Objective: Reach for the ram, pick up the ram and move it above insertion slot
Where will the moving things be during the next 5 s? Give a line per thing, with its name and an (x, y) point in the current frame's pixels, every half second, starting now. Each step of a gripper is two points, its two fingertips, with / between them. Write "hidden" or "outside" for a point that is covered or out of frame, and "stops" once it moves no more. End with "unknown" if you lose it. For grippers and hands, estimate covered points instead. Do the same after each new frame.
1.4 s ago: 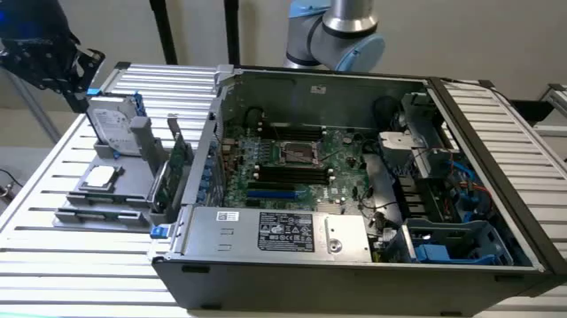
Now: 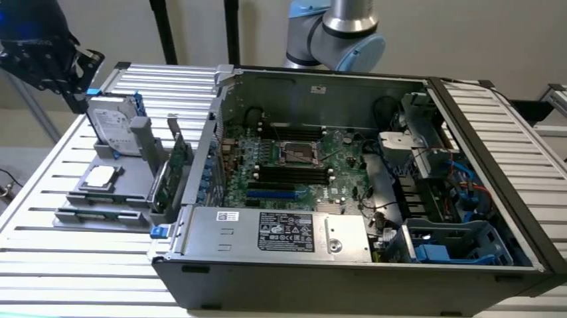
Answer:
gripper: (83, 110)/(82, 110) (80, 114)/(80, 114) (76, 121)/(76, 121) (72, 129)/(71, 129) (67, 138)/(66, 138) stops

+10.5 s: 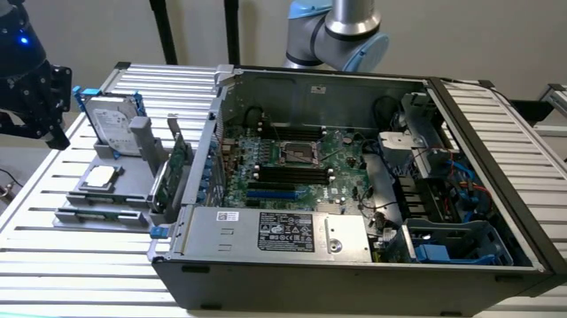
gripper: (61, 147)/(61, 147) (63, 145)/(60, 149) (66, 143)/(57, 153) (69, 144)/(57, 158) (71, 148)/(59, 162) (74, 153)/(62, 167) (76, 157)/(65, 171) (79, 162)/(68, 176) (81, 166)/(70, 180) (82, 171)/(72, 185) (83, 174)/(73, 189)

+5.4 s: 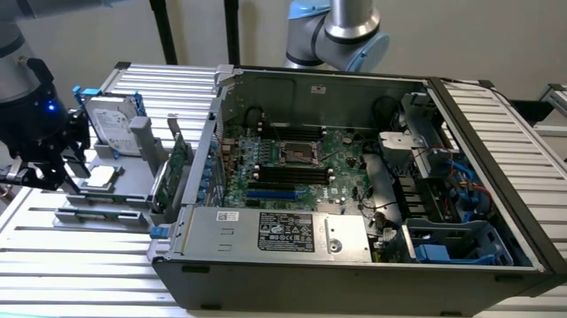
gripper: (84, 178)/(74, 192) (85, 182)/(75, 196) (87, 185)/(77, 200) (88, 189)/(78, 203) (90, 191)/(81, 206) (91, 194)/(83, 208) (93, 196)/(85, 211) (95, 199)/(86, 213) (96, 201)/(88, 215) (98, 203)/(90, 217) (99, 205)/(92, 220)

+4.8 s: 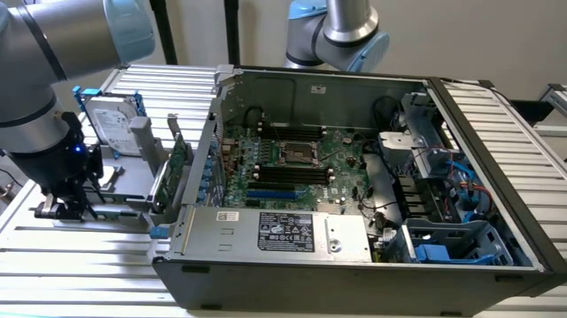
gripper: (99, 205)/(92, 219) (100, 206)/(94, 220) (102, 208)/(95, 222) (103, 209)/(97, 223) (104, 209)/(98, 222) (105, 208)/(99, 221) (106, 208)/(100, 221) (107, 208)/(101, 222) (105, 212)/(103, 218) stops

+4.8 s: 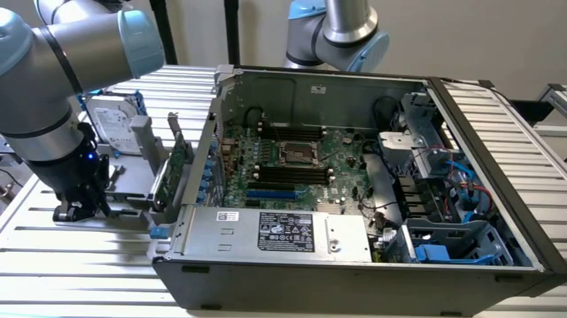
green RAM stick: (100, 214) (100, 213) (99, 213) (97, 210) (94, 207) (89, 200) (84, 193) (82, 185) (84, 176) (86, 166) (88, 156)
gripper: (104, 214)/(103, 216) (104, 214)/(103, 216) (104, 214)/(103, 215) (102, 212)/(101, 213) (100, 208)/(99, 210) (97, 203)/(96, 205) (92, 196)/(91, 198) (87, 187)/(86, 189) (85, 178)/(84, 180) (88, 168)/(87, 170) (93, 157)/(92, 159)

